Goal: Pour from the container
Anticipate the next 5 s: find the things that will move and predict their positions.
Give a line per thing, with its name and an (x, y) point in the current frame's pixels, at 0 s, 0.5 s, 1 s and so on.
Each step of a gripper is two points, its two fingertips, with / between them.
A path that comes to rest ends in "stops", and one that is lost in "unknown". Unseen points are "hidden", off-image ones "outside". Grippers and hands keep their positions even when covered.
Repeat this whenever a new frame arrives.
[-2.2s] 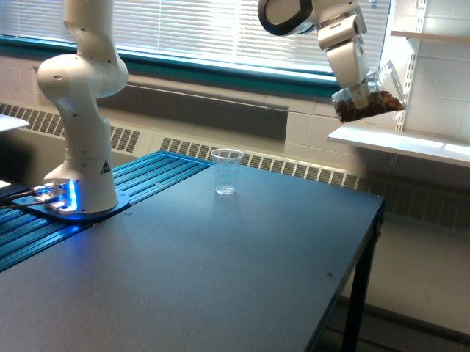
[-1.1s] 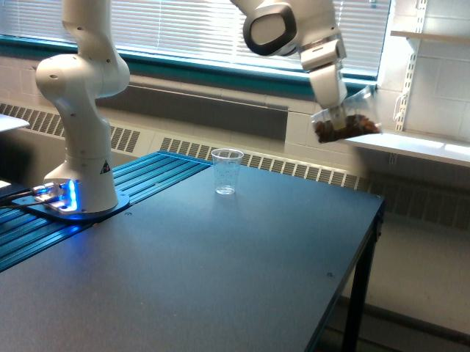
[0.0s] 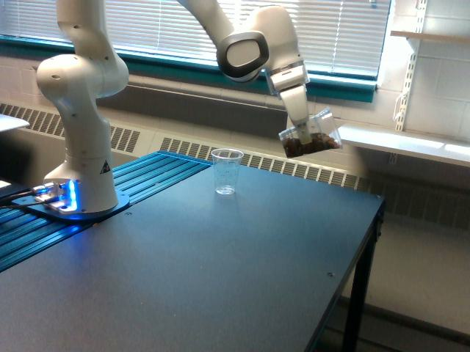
clear plastic cup: (311, 135) (292, 142) (274, 146) (259, 147) (254, 143) (247, 138) (239, 134) (234, 128) (230, 121) (227, 116) (223, 113)
brown beans: (310, 145) (292, 151) (273, 155) (257, 157) (252, 152) (244, 147) (237, 143) (232, 138) (228, 131) (226, 125) (222, 122)
gripper: (306, 142)/(306, 142) (288, 148)/(288, 148) (266, 155)/(266, 154) (255, 154)/(254, 154) (253, 149)/(252, 149) (244, 145)/(243, 145) (237, 140)/(236, 140) (229, 136)/(229, 135) (229, 127)/(228, 127) (225, 121)/(225, 121) (221, 118)/(221, 118)

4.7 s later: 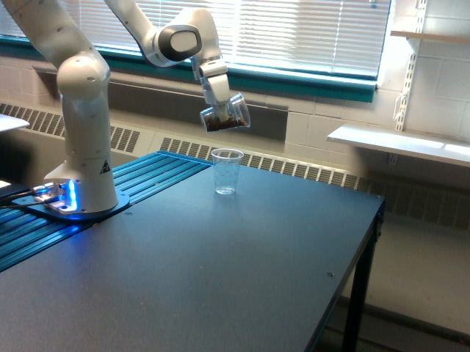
clear plastic cup: (226, 114) (221, 112) (217, 112) (215, 115) stops
brown beans: (225, 124) (220, 121) (215, 121) (213, 124) (211, 124) (210, 123) (212, 124) (214, 125) stops
gripper: (224, 120)/(223, 120) (219, 118)/(219, 118) (215, 117)/(214, 117) (213, 120)/(213, 120) stops

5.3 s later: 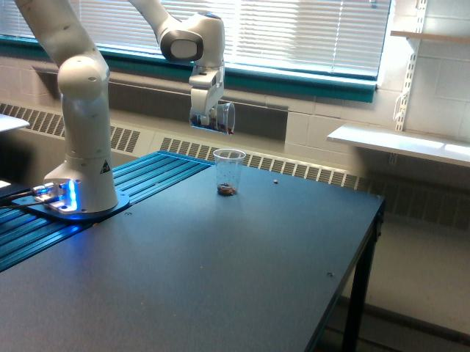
brown beans: (214, 130) (219, 144) (225, 173) (228, 187) stops

